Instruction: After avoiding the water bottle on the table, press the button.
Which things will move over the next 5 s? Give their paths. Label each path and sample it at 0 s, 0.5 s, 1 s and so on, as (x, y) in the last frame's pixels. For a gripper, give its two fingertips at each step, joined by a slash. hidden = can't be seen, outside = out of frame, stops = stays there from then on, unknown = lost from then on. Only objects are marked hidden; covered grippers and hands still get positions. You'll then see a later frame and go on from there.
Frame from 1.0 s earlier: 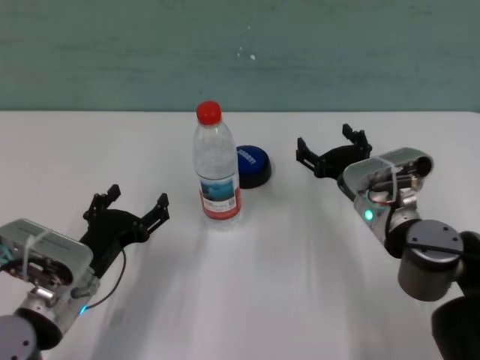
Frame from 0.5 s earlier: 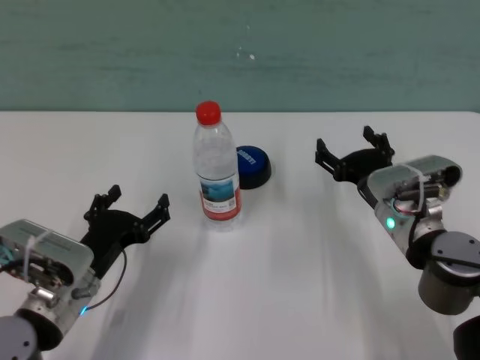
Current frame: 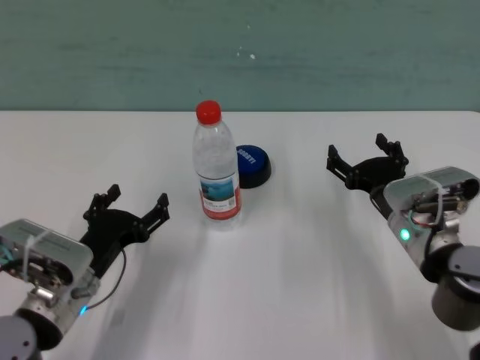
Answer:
robot's right gripper: (329, 144)/(374, 133) (339, 152)/(385, 141) (346, 161)/(393, 151) (344, 166)/(391, 156) (338, 169)/(386, 159) (333, 173)/(380, 163) (329, 178)/(376, 168) (327, 181)/(374, 170) stops

